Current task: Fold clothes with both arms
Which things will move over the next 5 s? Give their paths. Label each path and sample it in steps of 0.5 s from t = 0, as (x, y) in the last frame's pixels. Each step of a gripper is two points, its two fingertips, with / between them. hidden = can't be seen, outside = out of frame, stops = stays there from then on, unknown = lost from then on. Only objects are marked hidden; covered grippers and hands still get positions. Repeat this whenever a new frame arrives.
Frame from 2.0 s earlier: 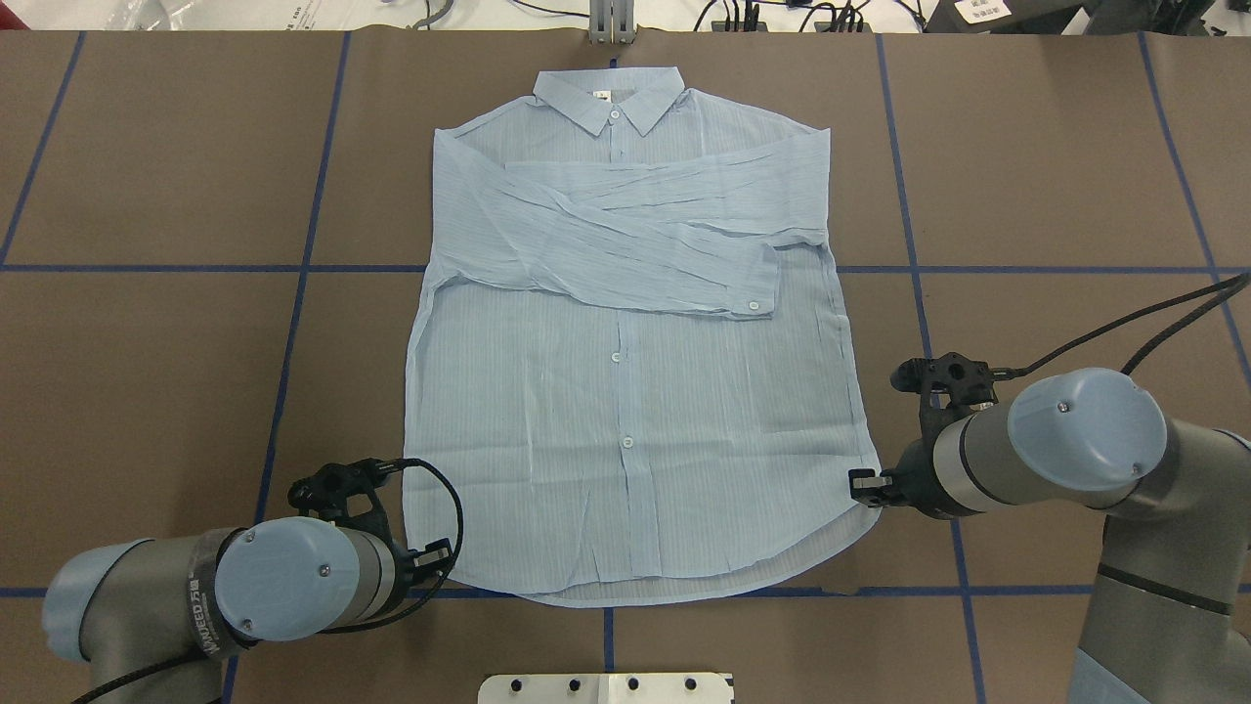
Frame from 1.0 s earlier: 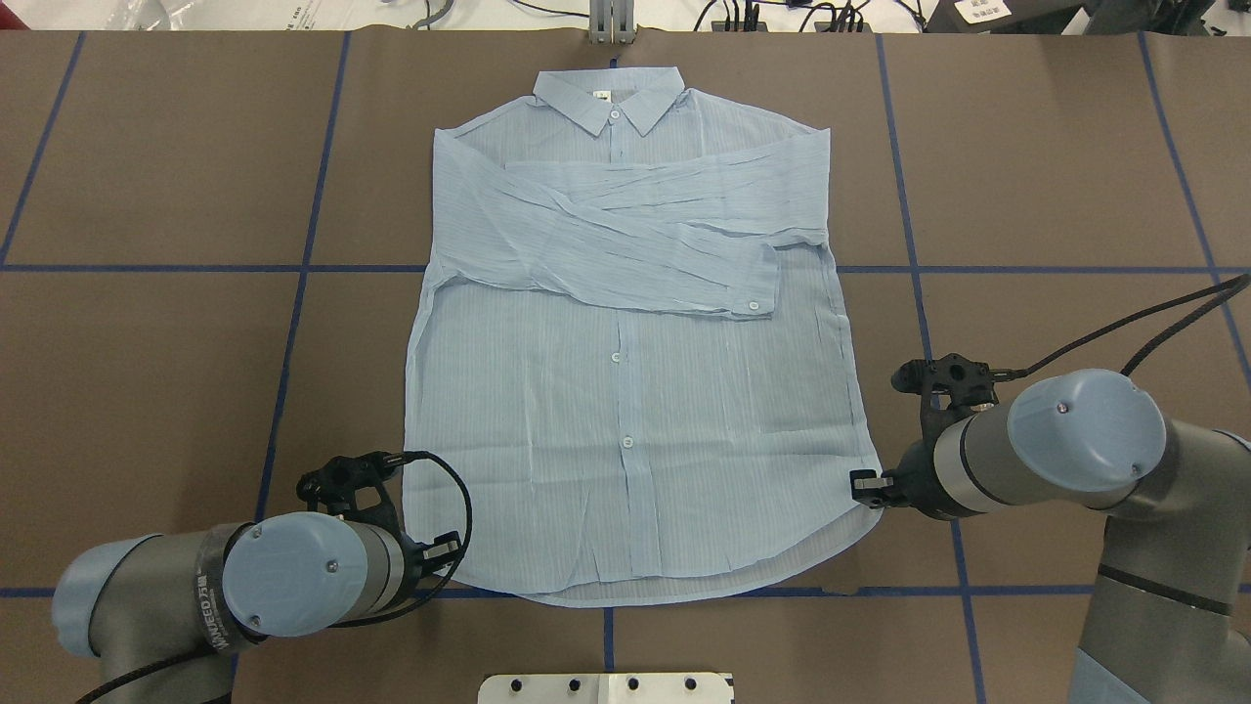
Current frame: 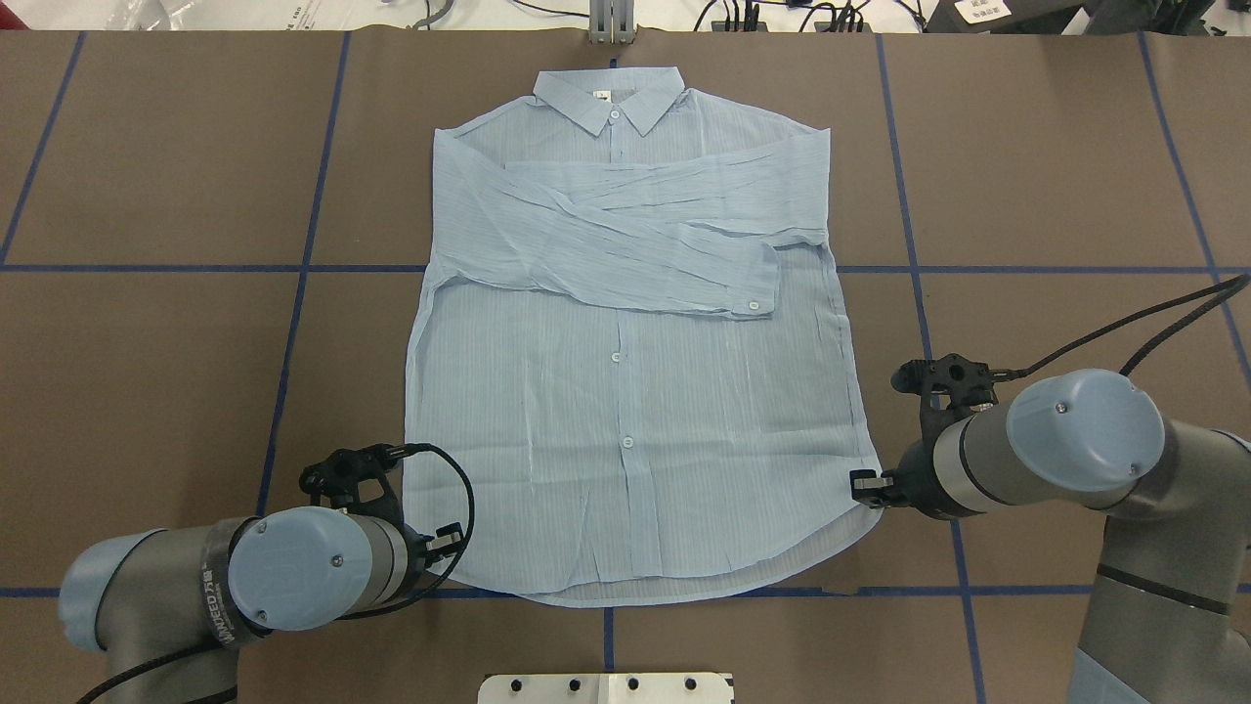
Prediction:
light blue button-up shirt: (631, 352) (631, 352) (631, 352) (631, 348) (631, 324) (630, 265) (629, 238) (623, 216) (623, 205) stops
robot's left gripper: (403, 561)/(438, 550) (402, 561)/(436, 549) (407, 560)/(430, 552) (425, 540)/(425, 540) (414, 456)/(414, 456) (387, 340)/(387, 340) (408, 230)/(408, 230) (406, 142)/(406, 142) (421, 107)/(421, 107) stops
robot's right gripper: (873, 499)/(874, 499) (873, 499)/(874, 499) (872, 499)/(873, 499) (873, 491)/(874, 491) (887, 437)/(887, 437) (882, 353)/(883, 353) (846, 232)/(847, 232) (820, 127)/(821, 128) (813, 103)/(814, 103) (828, 113)/(828, 113) (822, 114)/(828, 116)

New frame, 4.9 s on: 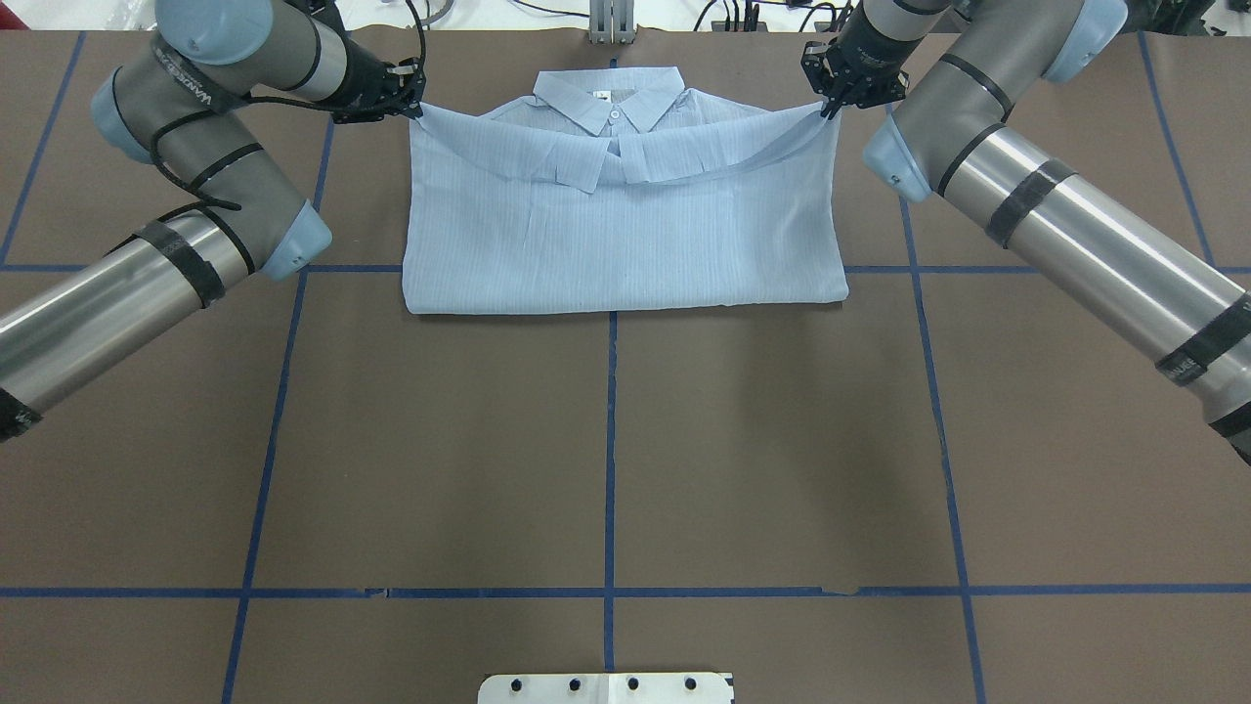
robot's left gripper: (417, 112)/(417, 112) (410, 114)/(426, 107) (381, 122)/(436, 96) (362, 115)/(418, 88) (348, 95)/(405, 66) (347, 89)/(405, 61) (328, 113)/(385, 85) (305, 141)/(363, 112) (306, 159)/(364, 130) (315, 171)/(374, 143) (321, 178)/(380, 151)
robot's right gripper: (826, 114)/(827, 115) (802, 111)/(837, 122) (798, 41)/(866, 59) outside outside outside outside (914, 6)/(984, 36) (900, 69)/(972, 97) (879, 148)/(950, 170) (842, 232)/(911, 244)

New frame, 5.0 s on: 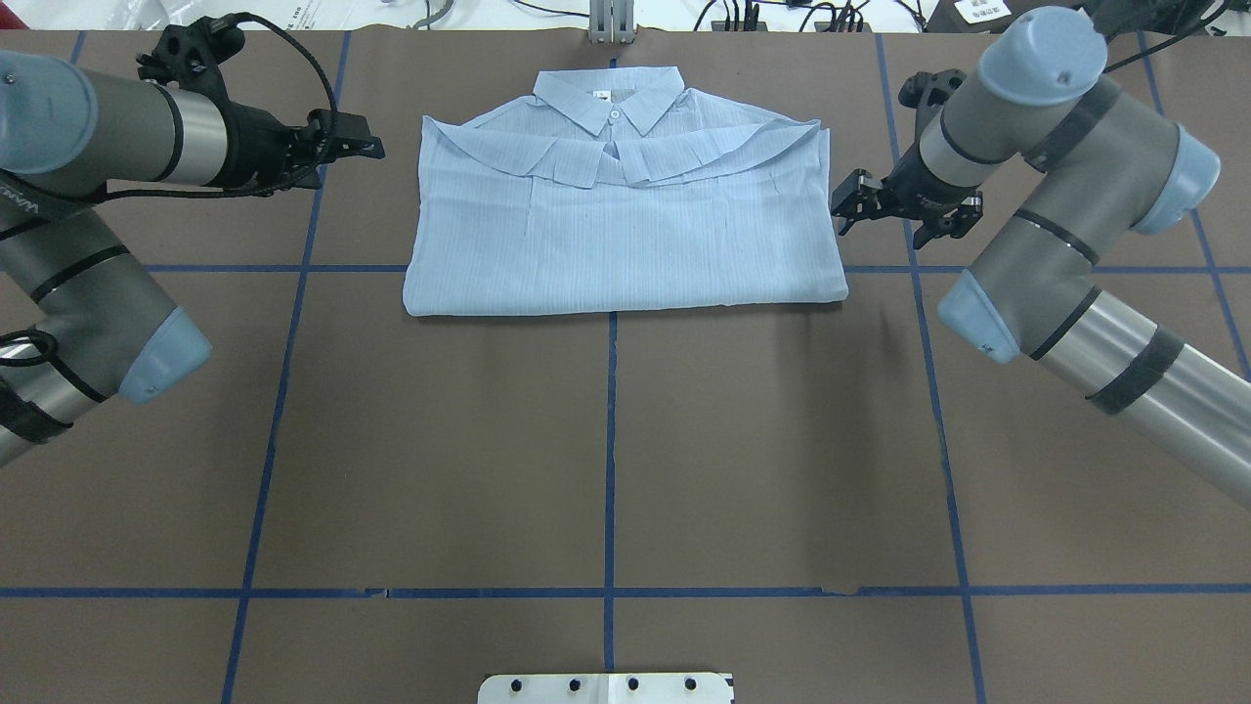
light blue button-up shirt: (623, 207) (623, 207) (623, 207) (623, 207) (623, 207) (624, 207) (629, 210) (678, 239) (742, 297) (775, 359) (792, 404)
robot's right gripper: (841, 235)/(909, 247) (825, 271)/(891, 279) (826, 286)/(880, 292) (824, 296)/(873, 301) (829, 302)/(857, 305) (840, 302)/(840, 302) (847, 306)/(848, 307) (907, 342)/(907, 342) (963, 435)/(964, 435) (967, 591)/(967, 591) outside

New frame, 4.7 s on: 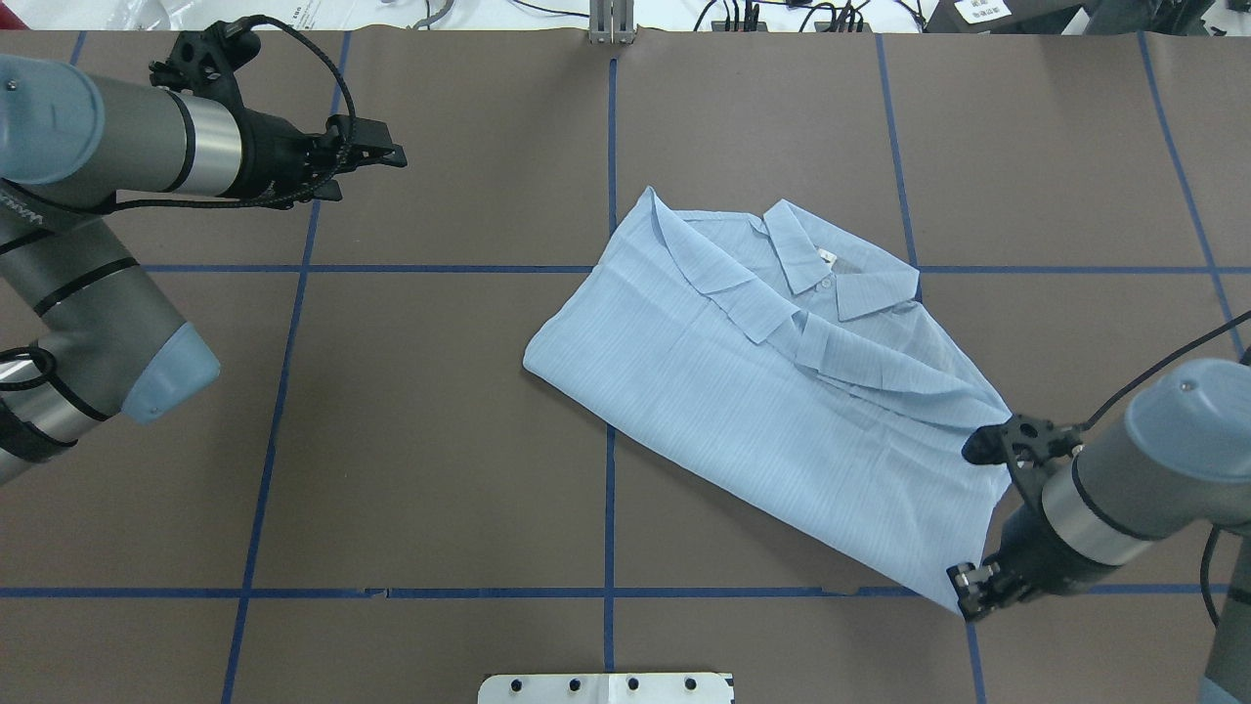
light blue button-up shirt: (786, 389) (798, 419) (809, 448) (821, 477) stops
robot's left gripper: (341, 191)/(400, 160) (345, 198)/(404, 167) (384, 251)/(442, 220) (462, 339)/(520, 302) (531, 371)/(592, 333) (541, 378)/(600, 341) (543, 398)/(603, 362) (543, 409)/(602, 375) (548, 429)/(604, 398) (556, 427)/(599, 403) (564, 425)/(597, 406)
robot's right gripper: (962, 680)/(962, 680) outside (857, 600)/(921, 590) (880, 418)/(958, 425) (886, 371)/(964, 382) (890, 362)/(967, 374) (897, 353)/(975, 366) stops

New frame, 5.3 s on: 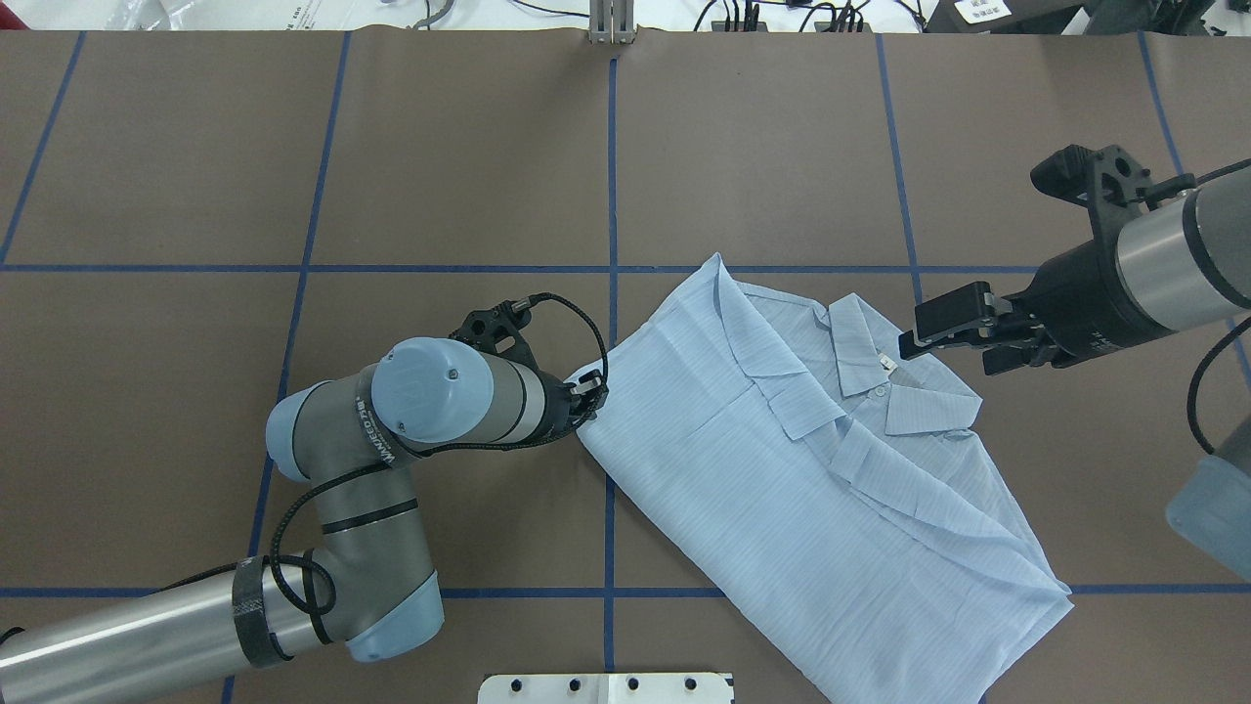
light blue button-up shirt: (821, 477) (815, 474) (785, 457) (716, 417) (679, 370) (667, 350) stops
robot's left gripper: (570, 421)/(594, 409) (581, 406)/(581, 405) (550, 325)/(550, 325) (522, 236)/(522, 236) (527, 155)/(527, 155) (534, 145)/(534, 144) (529, 146)/(538, 143) (500, 148)/(546, 129) (442, 172)/(499, 150) (396, 194)/(463, 172) (378, 207)/(448, 183)
robot's right gripper: (902, 350)/(980, 364) (903, 348)/(981, 362) (909, 337)/(987, 353) (912, 329)/(989, 345) (921, 316)/(998, 333) (925, 307)/(1003, 325) (922, 304)/(1000, 323) (908, 301)/(985, 318) (843, 328)/(921, 336) (752, 387)/(831, 382) (703, 433)/(778, 416)

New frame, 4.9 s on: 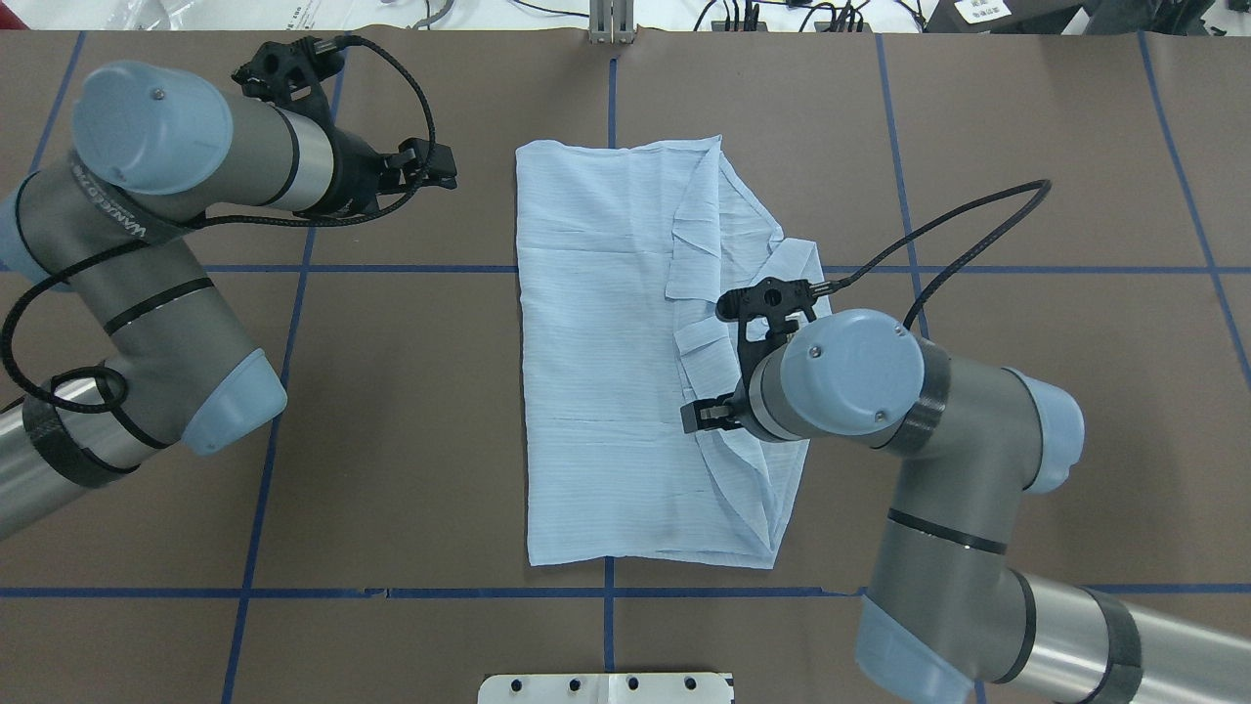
robot's left gripper: (380, 204)/(450, 180) (381, 215)/(450, 190) (383, 219)/(452, 193) (384, 219)/(453, 193) (385, 218)/(455, 192) (388, 217)/(457, 191) (390, 218)/(459, 191) (387, 222)/(456, 196) (390, 229)/(459, 203) (437, 312)/(505, 282) (456, 401)/(525, 369)
robot's right gripper: (708, 420)/(784, 406) (704, 470)/(774, 445) (713, 483)/(780, 454) (721, 483)/(788, 454) (732, 467)/(799, 437) (763, 440)/(829, 408) (826, 403)/(891, 368) (802, 356)/(869, 321) (765, 329)/(834, 297) (797, 314)/(872, 293) (813, 325)/(893, 316)

